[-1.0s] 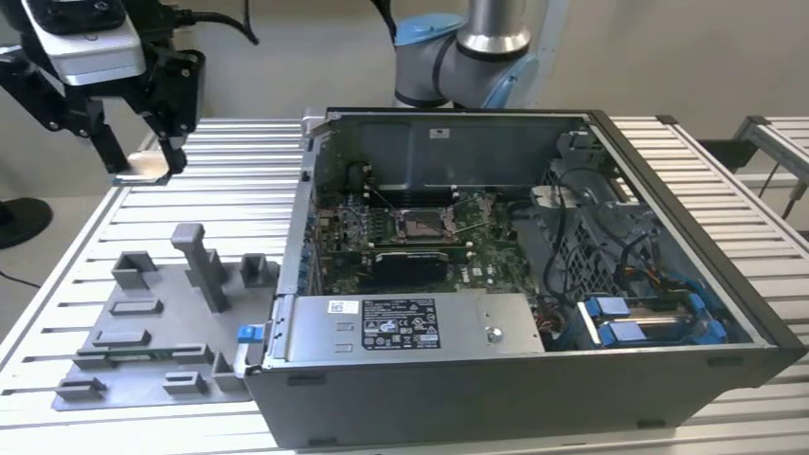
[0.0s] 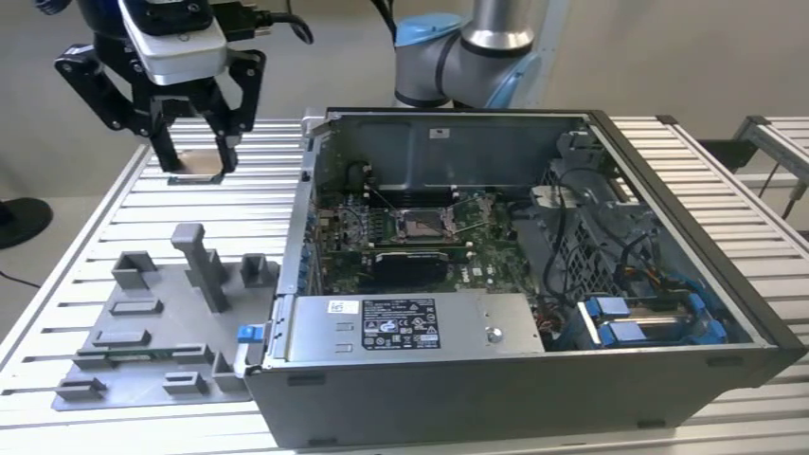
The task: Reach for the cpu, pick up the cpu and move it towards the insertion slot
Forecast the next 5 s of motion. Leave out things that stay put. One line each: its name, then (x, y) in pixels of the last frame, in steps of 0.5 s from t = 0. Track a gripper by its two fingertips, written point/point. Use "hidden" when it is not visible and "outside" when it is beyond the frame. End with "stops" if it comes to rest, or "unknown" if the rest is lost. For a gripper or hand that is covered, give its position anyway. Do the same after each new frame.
square silver CPU chip: (197, 166) (211, 165) (224, 165) (238, 165) (251, 164) (269, 164) (298, 163) (325, 163) (350, 162) (375, 162) (399, 162)
black two-finger gripper: (171, 168)/(229, 168) (184, 168)/(242, 168) (198, 168)/(256, 168) (211, 167)/(269, 167) (225, 167)/(283, 167) (242, 167)/(299, 167) (272, 167)/(327, 167) (297, 166)/(354, 167) (322, 165)/(378, 167) (348, 164)/(403, 166) (373, 164)/(427, 166)

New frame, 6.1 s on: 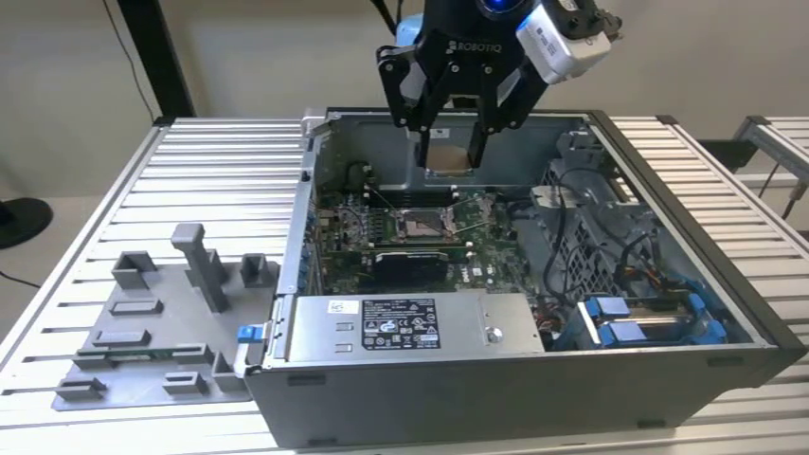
square silver CPU chip: (447, 161) (447, 161) (447, 159) (447, 157) (446, 154) (444, 147) (442, 140) (440, 134) (438, 127) (435, 120) (433, 114)
black two-finger gripper: (421, 163)/(474, 164) (421, 163)/(474, 164) (421, 162)/(474, 163) (420, 159)/(473, 161) (420, 157)/(471, 158) (418, 150)/(469, 152) (417, 144)/(466, 145) (415, 137)/(464, 138) (414, 129)/(461, 131) (412, 122)/(458, 124) (410, 115)/(456, 118)

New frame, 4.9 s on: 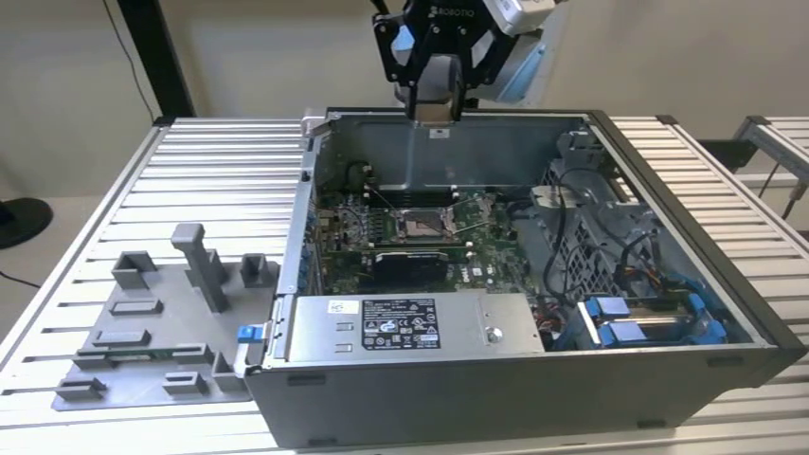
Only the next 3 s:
square silver CPU chip: (434, 115) (432, 109) (430, 104) (428, 98) (427, 93) stops
black two-finger gripper: (411, 116)/(456, 119) (409, 110)/(454, 113) (407, 104)/(451, 107) (406, 98)/(448, 101) (405, 93)/(447, 96) stops

